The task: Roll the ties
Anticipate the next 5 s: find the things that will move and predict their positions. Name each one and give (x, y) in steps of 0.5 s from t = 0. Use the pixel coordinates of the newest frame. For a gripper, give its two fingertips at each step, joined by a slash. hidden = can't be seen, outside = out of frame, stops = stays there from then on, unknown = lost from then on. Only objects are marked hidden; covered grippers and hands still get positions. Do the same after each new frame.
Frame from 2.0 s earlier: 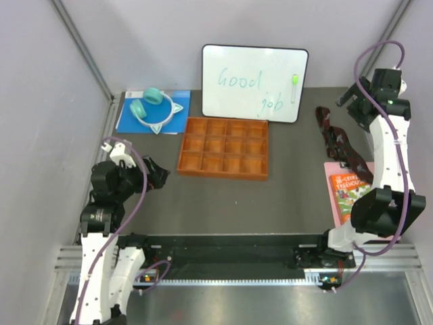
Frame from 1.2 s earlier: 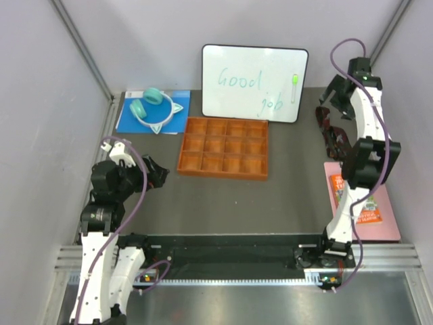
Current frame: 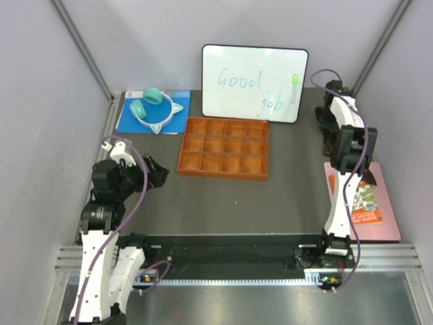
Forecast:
dark red patterned tie: (340, 144) (336, 144) (309, 146) (278, 176) (270, 202) (271, 208) (273, 209) (274, 209) (276, 209) (281, 200) (270, 194)
robot's left gripper: (148, 173)/(169, 169) (146, 173)/(167, 169) (146, 171)/(165, 164) (149, 167)/(166, 160) (159, 166)/(170, 161) (208, 180)/(227, 182) (242, 190)/(260, 197) (264, 188)/(268, 189) (268, 172)/(268, 172) (276, 131)/(276, 131) (258, 119)/(258, 119)
robot's right gripper: (326, 134)/(327, 134) (323, 132)/(323, 132) (305, 132)/(305, 132) (272, 155)/(272, 155) (266, 190)/(266, 190) (283, 188)/(283, 188) (287, 192)/(287, 192) (286, 193)/(286, 193) (277, 190)/(300, 193) (285, 172)/(309, 179) (277, 168)/(297, 172)

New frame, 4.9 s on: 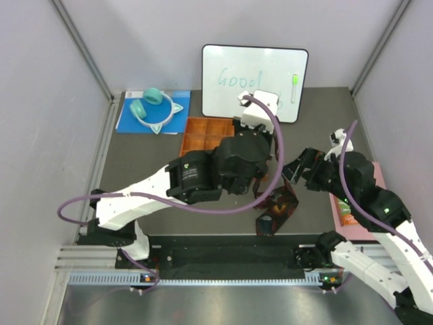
dark red patterned tie: (276, 196) (227, 173) (238, 183) (238, 184) (238, 184) (238, 184) (239, 182) (245, 180) (250, 161) (245, 145) (237, 160)
robot's left gripper: (264, 123)/(264, 123) (205, 98)/(205, 98) (214, 104)/(214, 104) (210, 97)/(210, 97) (215, 96)/(215, 96) (215, 96)/(215, 96) (207, 89)/(208, 89) (181, 83)/(187, 84) (156, 59)/(178, 56) (131, 54)/(167, 49) (152, 59)/(154, 59)
robot's right gripper: (280, 167)/(300, 172) (272, 171)/(291, 175) (238, 210)/(257, 201) (241, 194)/(262, 186) (231, 199)/(251, 188) (235, 189)/(242, 185) (232, 208)/(232, 208) (260, 198)/(260, 198) (276, 191)/(276, 191) (275, 187)/(275, 187) (253, 200)/(253, 200)

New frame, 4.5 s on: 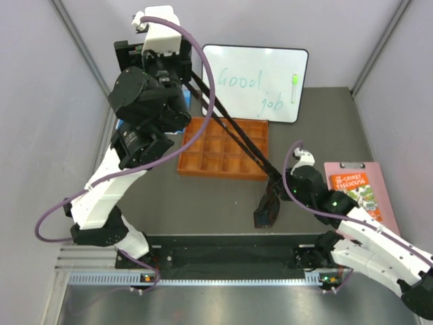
dark red patterned tie: (245, 144) (237, 161) (228, 179) (222, 182) (235, 180) (215, 196) (205, 204) (207, 207) (214, 202) stops
robot's left gripper: (131, 53)/(168, 49) (153, 61)/(155, 61) (174, 96)/(174, 96) (188, 93)/(188, 93) (262, 122)/(262, 122) (154, 157)/(154, 157) (130, 181)/(131, 181) (122, 174)/(140, 172) (122, 162)/(142, 157) (133, 173)/(147, 165) (137, 171)/(147, 161)
robot's right gripper: (274, 186)/(274, 186) (252, 202)/(252, 202) (242, 232)/(242, 232) (242, 232)/(242, 232) (247, 230)/(247, 230) (246, 239)/(246, 239) (254, 238)/(254, 238) (257, 240)/(257, 240) (246, 237)/(246, 237) (243, 236)/(243, 236) (242, 234)/(242, 234)

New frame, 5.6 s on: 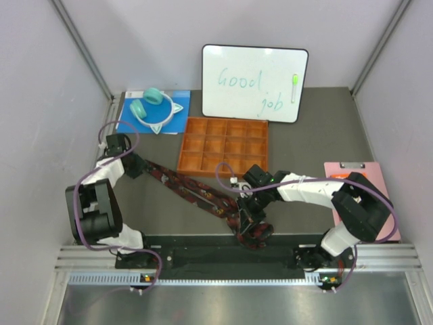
dark red patterned tie: (214, 202) (215, 202) (216, 202) (216, 202) (204, 204) (199, 205) (200, 206) (200, 206) (200, 206) (200, 206) (194, 197)
robot's left gripper: (142, 172)/(147, 167) (144, 166)/(149, 160) (146, 153)/(150, 149) (151, 147)/(151, 147) (129, 158)/(129, 158) (116, 176)/(116, 176) (123, 184)/(123, 184) (124, 184)/(124, 184) (124, 184)/(124, 184) (124, 184)/(124, 184) (108, 153)/(108, 153)
robot's right gripper: (241, 233)/(241, 233) (241, 234)/(241, 234) (242, 236)/(242, 236) (243, 239)/(243, 239) (232, 227)/(232, 227) (233, 209)/(245, 208) (256, 220)/(272, 219) (256, 226)/(269, 226) (265, 230)/(274, 230) (260, 230)/(265, 230) (255, 227)/(255, 227)

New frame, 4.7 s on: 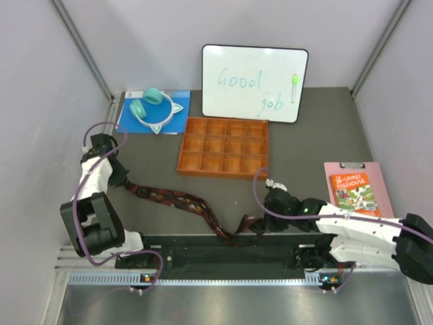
dark red patterned tie: (200, 206) (190, 193) (193, 210) (207, 216) (212, 218) (212, 218) (213, 218) (214, 219) (214, 219) (214, 219) (219, 204)
robot's left gripper: (123, 184)/(123, 184) (103, 143)/(103, 143) (110, 159)/(110, 159) (117, 174)/(117, 174) (120, 181)/(120, 181) (119, 180)/(119, 180) (119, 179)/(119, 179) (120, 179)/(120, 179) (121, 178)/(121, 178) (122, 178)/(122, 178) (125, 179)/(125, 179)
robot's right gripper: (261, 228)/(261, 228) (259, 237)/(259, 237) (261, 238)/(262, 239) (252, 203)/(264, 205) (244, 237)/(257, 234) (239, 236)/(240, 236) (248, 225)/(249, 224) (258, 223)/(283, 222) (270, 237)/(288, 241) (275, 240)/(276, 240) (276, 202)/(276, 202)

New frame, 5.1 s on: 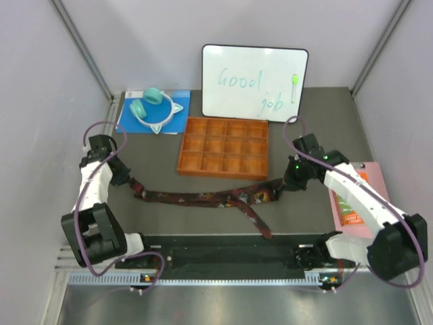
dark red patterned tie: (221, 199) (233, 191) (235, 192) (235, 192) (232, 193) stops
robot's left gripper: (128, 181)/(128, 181) (135, 185)/(135, 185) (138, 190)/(138, 190) (134, 190)/(134, 189) (113, 199)/(130, 181) (120, 209)/(125, 195) (123, 209)/(125, 197) (129, 209)/(130, 202) (129, 207)/(130, 204) (127, 205)/(127, 205) (125, 186)/(125, 186)
robot's right gripper: (280, 188)/(280, 188) (299, 168)/(299, 168) (292, 162)/(314, 173) (247, 189)/(263, 193) (194, 201)/(208, 200) (173, 197)/(177, 196) (181, 202)/(182, 202) (183, 204)/(184, 203) (167, 203)/(167, 203) (154, 206)/(154, 206) (179, 214)/(179, 214)

